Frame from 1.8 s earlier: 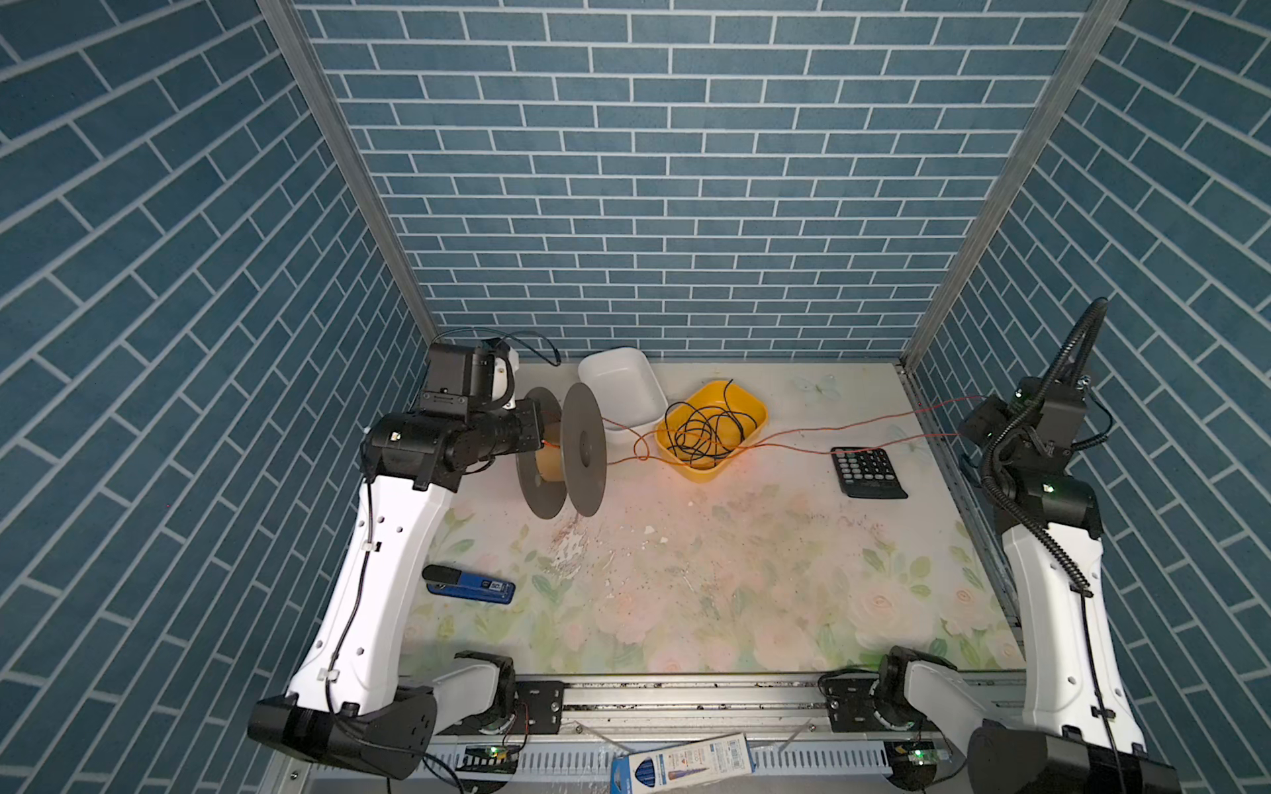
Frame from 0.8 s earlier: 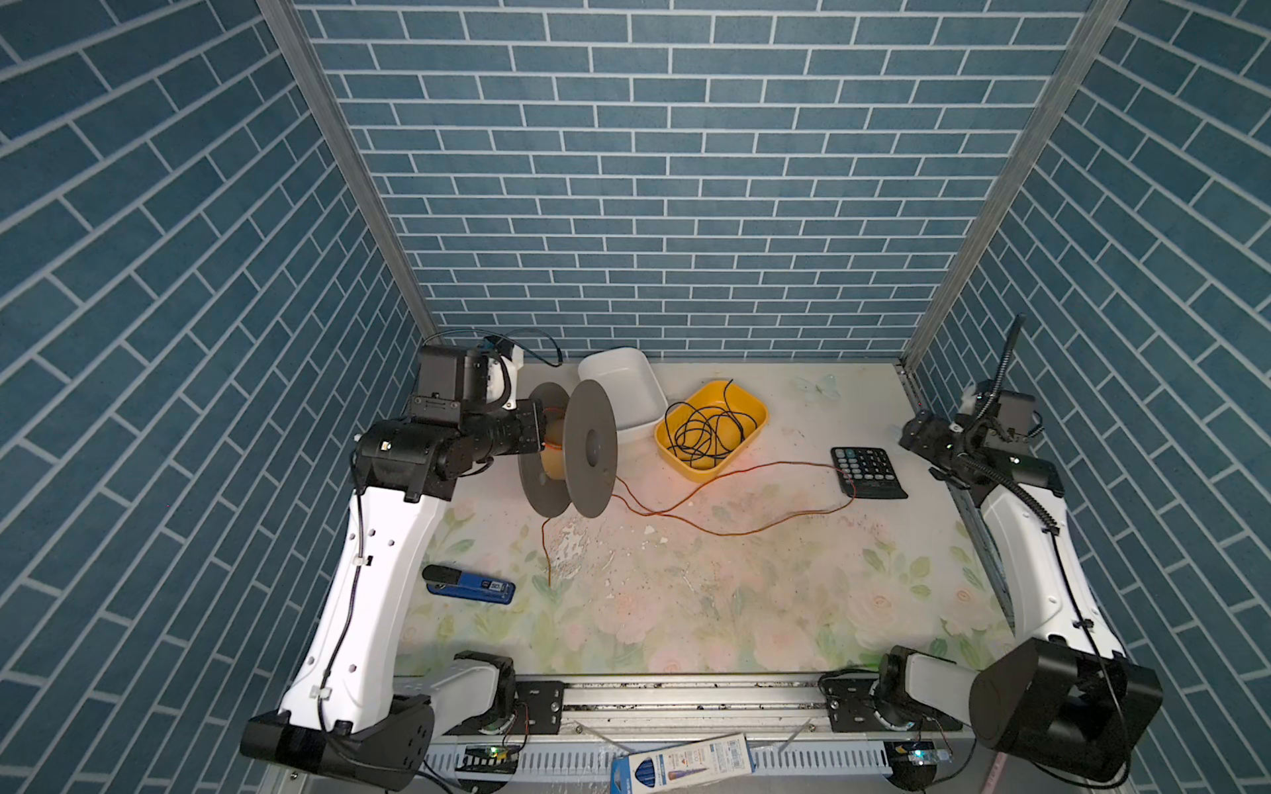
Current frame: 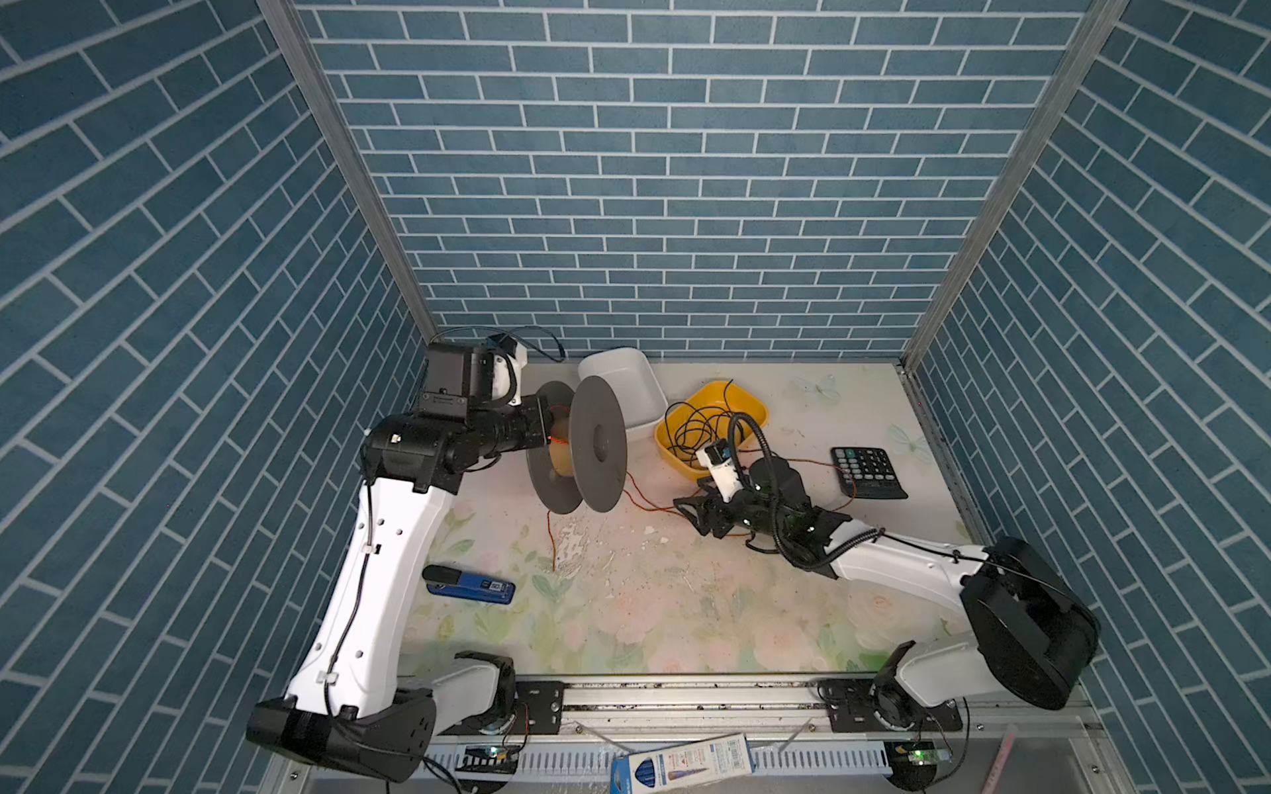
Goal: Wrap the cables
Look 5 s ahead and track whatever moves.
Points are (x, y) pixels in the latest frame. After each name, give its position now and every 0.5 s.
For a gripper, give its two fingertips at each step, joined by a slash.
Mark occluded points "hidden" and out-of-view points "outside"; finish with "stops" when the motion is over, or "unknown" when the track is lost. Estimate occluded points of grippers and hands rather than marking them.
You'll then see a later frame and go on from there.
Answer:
grey cable spool: (578, 445) (580, 443) (580, 443) (576, 444) (566, 451) (564, 451) (582, 445) (592, 436) (594, 431) (558, 405) (526, 407)
thin red cable: (699, 506) (702, 504) (703, 501) (705, 499) (709, 501) (721, 508) (752, 515) (765, 517) (765, 516) (751, 506) (745, 502)
left gripper: (564, 421)/(564, 433) (565, 420)/(565, 431) (565, 419)/(565, 431) (561, 420)/(561, 432) (557, 427)/(557, 439) (555, 427)/(555, 439) (567, 420)/(567, 433) (572, 410)/(572, 424) (572, 405)/(572, 419) (538, 379)/(540, 393) (508, 379)/(512, 393)
right gripper: (673, 502)/(697, 532) (638, 497)/(659, 522) (617, 493)/(633, 514) (615, 491)/(628, 508) (637, 486)/(644, 493) (733, 454)/(738, 462) (756, 463)/(764, 481) (710, 468)/(728, 492) (645, 498)/(671, 520) (667, 520)/(681, 532) (705, 510)/(715, 522)

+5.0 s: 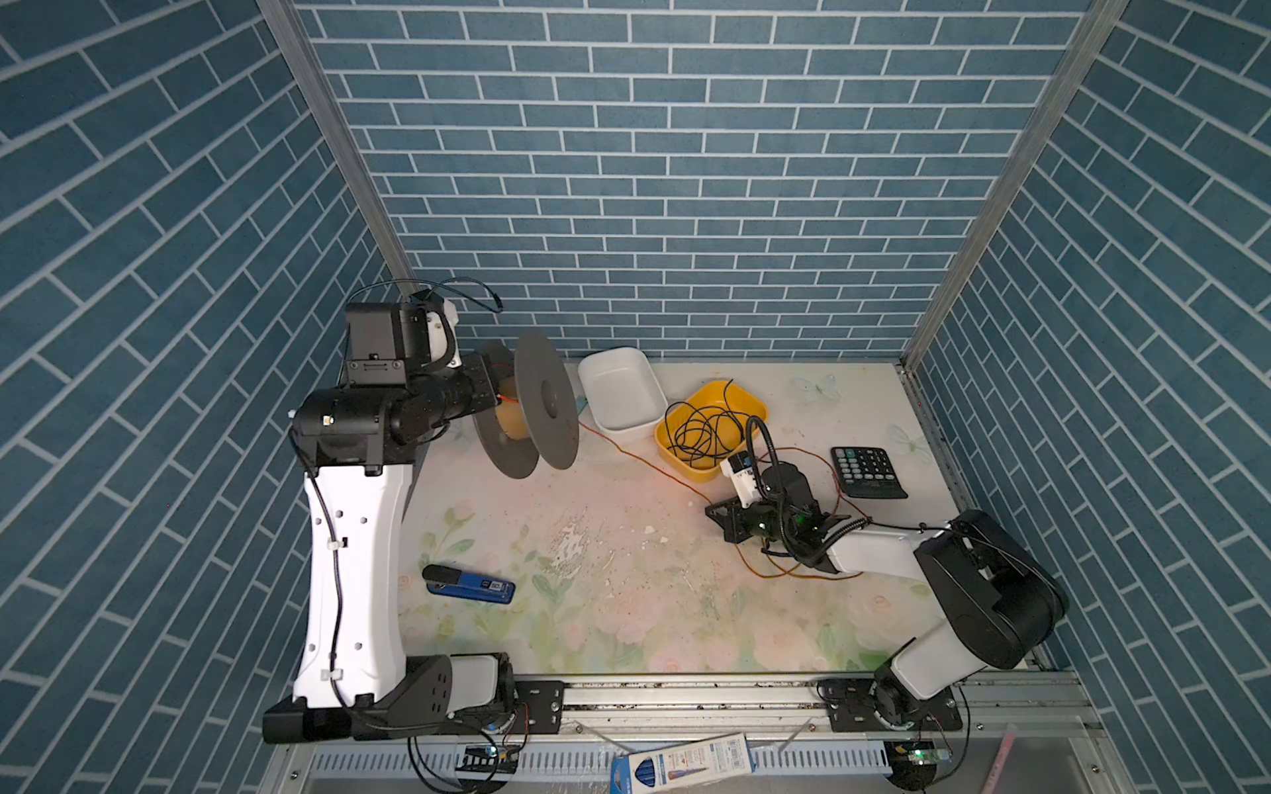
grey cable spool: (526, 407) (519, 396) (526, 397) (557, 428) (587, 458) (613, 481) (614, 441) (622, 396) (622, 381) (620, 376) (608, 384)
thin red cable: (745, 502) (722, 499) (706, 504) (719, 503) (732, 501) (743, 500) (741, 505) (742, 500) (741, 497) (736, 496) (715, 499)
left gripper: (508, 379)/(512, 393) (503, 373)/(508, 386) (513, 377)/(520, 387) (549, 409)/(557, 416) (584, 440)/(594, 445) (612, 463)/(624, 467) (612, 421)/(611, 433) (605, 373)/(605, 388) (604, 354)/(604, 370) (604, 348)/(604, 364) (597, 359)/(605, 366)
right gripper: (705, 510)/(715, 522) (666, 540)/(678, 555) (638, 571)/(650, 577) (653, 499)/(663, 506) (668, 427)/(675, 434) (681, 369)/(687, 377) (670, 396)/(676, 404) (666, 436)/(673, 446) (675, 467)/(684, 477) (684, 498)/(692, 508) (648, 547)/(660, 558)

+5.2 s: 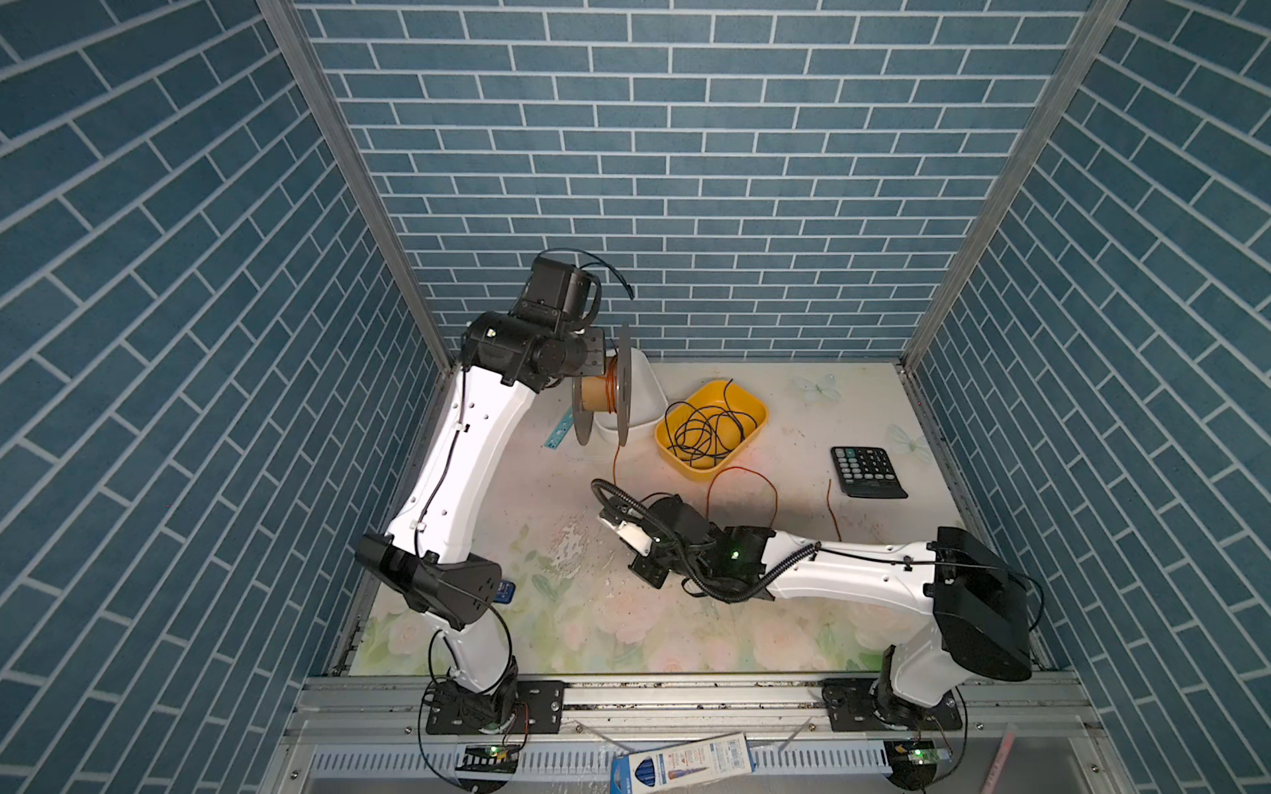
grey cable spool: (602, 389) (599, 434) (605, 449) (616, 441) (627, 432) (641, 423) (638, 425) (604, 453) (603, 447) (600, 438) (598, 436)
thin red cable: (705, 500) (709, 505) (714, 501) (719, 491) (725, 482) (731, 476) (729, 478) (721, 490) (714, 494) (692, 504) (678, 513)
left gripper: (594, 365)/(606, 367) (595, 411)/(607, 413) (600, 426)/(608, 431) (607, 415)/(610, 424) (615, 403)/(611, 418) (632, 387)/(626, 403) (628, 389)/(622, 405) (598, 411)/(594, 425) (595, 408)/(592, 422) (589, 405)/(593, 413) (585, 408)/(595, 412)
right gripper: (630, 568)/(643, 580) (642, 526)/(655, 538) (669, 494)/(682, 508) (685, 483)/(701, 502) (701, 473)/(719, 495) (715, 486)/(737, 508) (721, 490)/(745, 514) (717, 502)/(739, 522) (698, 512)/(716, 526) (649, 544)/(665, 557) (614, 559)/(627, 570)

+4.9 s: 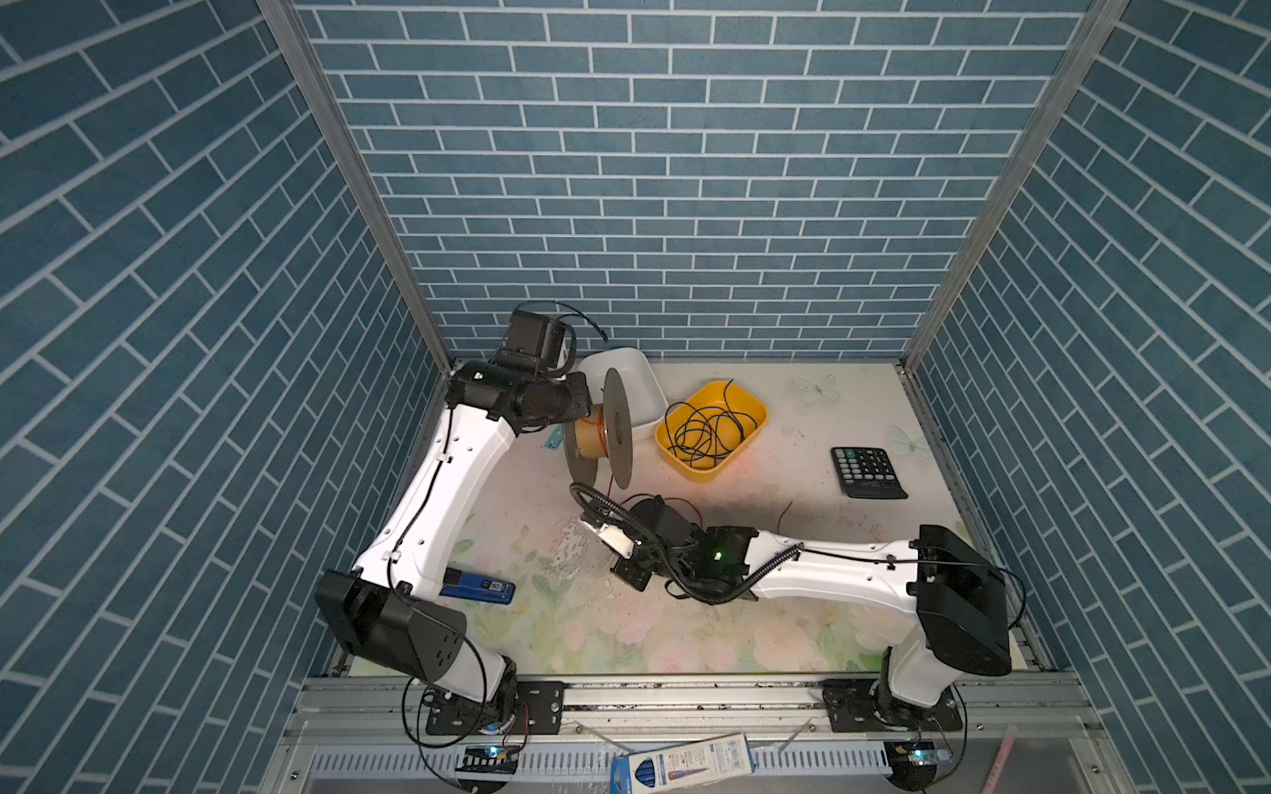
grey cable spool: (598, 431) (598, 455) (613, 454) (606, 476) (616, 447) (620, 421) (611, 426) (608, 444) (598, 443) (594, 445) (592, 461)
thin red cable: (675, 512) (687, 518) (694, 508) (698, 499) (703, 494) (704, 497) (698, 503) (682, 512) (666, 502) (665, 494) (667, 489)
left gripper: (584, 403)/(594, 407) (590, 429)/(602, 431) (609, 429)/(621, 432) (608, 448)/(618, 454) (611, 416)/(609, 429) (606, 391)/(601, 407) (602, 393)/(599, 408) (600, 408)/(602, 420) (583, 412)/(592, 417) (578, 419)/(588, 423) (580, 434)/(591, 436)
right gripper: (610, 570)/(624, 582) (630, 516)/(641, 526) (646, 462)/(658, 474) (673, 447)/(683, 458) (672, 461)/(685, 472) (683, 467)/(698, 484) (687, 483)/(699, 496) (664, 515)/(674, 527) (629, 547)/(640, 559) (608, 532)/(622, 542) (629, 499)/(643, 510)

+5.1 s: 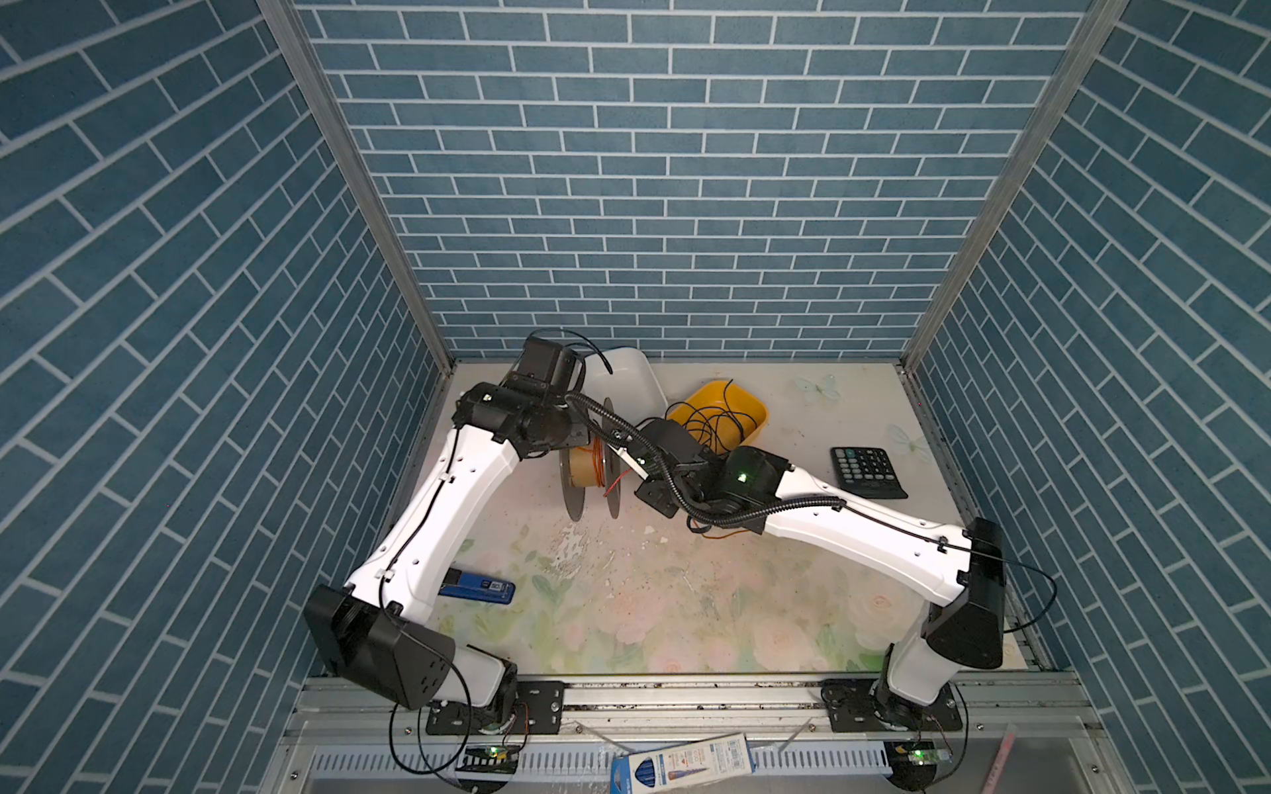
grey cable spool: (592, 464) (597, 482) (604, 491) (617, 462) (630, 434) (634, 425) (631, 428) (617, 429) (596, 429) (581, 434) (590, 459)
thin red cable: (667, 488) (674, 481) (679, 473) (676, 465) (674, 458) (670, 458) (664, 463) (649, 466) (630, 470) (616, 473) (631, 476)
left gripper: (580, 437)/(592, 439) (590, 454)/(602, 457) (599, 463)/(610, 468) (608, 435)/(612, 444) (616, 406)/(613, 420) (618, 397)/(612, 413) (615, 400)/(609, 416) (605, 403)/(604, 415) (591, 406)/(597, 413) (581, 414)/(593, 416) (588, 438)/(600, 440)
right gripper: (633, 492)/(647, 504) (650, 464)/(663, 476) (667, 444)/(679, 457) (684, 462)/(701, 478) (700, 479)/(722, 500) (695, 489)/(715, 508) (674, 493)/(690, 508) (656, 514)/(670, 528) (641, 547)/(655, 560) (632, 565)/(645, 576) (639, 521)/(653, 533)

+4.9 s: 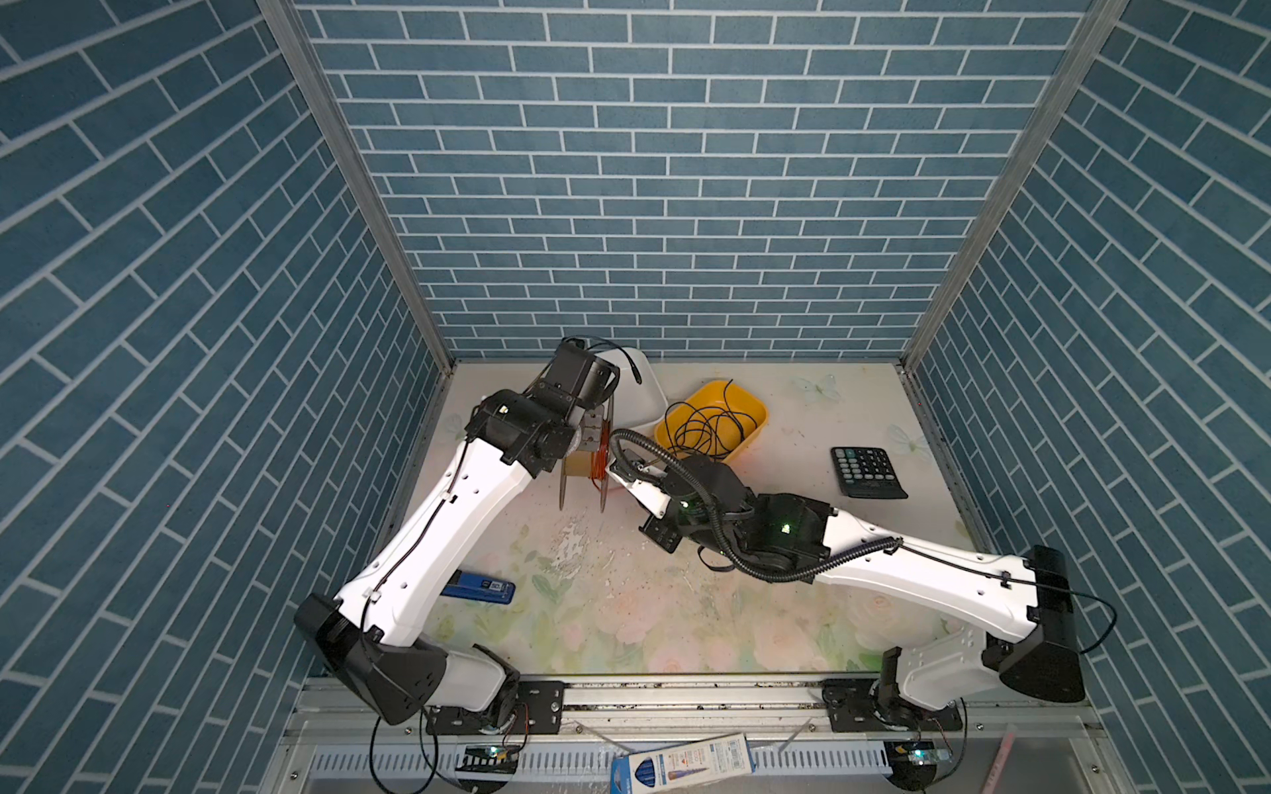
grey cable spool: (586, 457) (606, 466) (617, 476) (624, 481) (632, 483) (640, 484) (645, 480) (657, 468) (663, 437) (679, 426) (681, 431)
thin red cable: (628, 476) (645, 474) (655, 469) (660, 467) (667, 468) (674, 470) (669, 470) (669, 464) (671, 443) (683, 433) (685, 437)
left gripper: (584, 437)/(596, 439) (604, 443)/(616, 445) (617, 453)/(629, 456) (624, 458)/(636, 463) (629, 453)/(634, 461) (634, 444)/(629, 457) (639, 437)/(632, 451) (643, 427)/(639, 441) (632, 405)/(633, 421) stops
right gripper: (639, 528)/(653, 540) (638, 492)/(651, 504) (656, 469)/(668, 481) (671, 447)/(683, 460) (689, 447)/(701, 460) (709, 457)/(719, 467) (723, 472)/(731, 480) (719, 476)/(727, 484) (725, 457)/(729, 464) (739, 456)/(739, 469) (743, 459)/(743, 472)

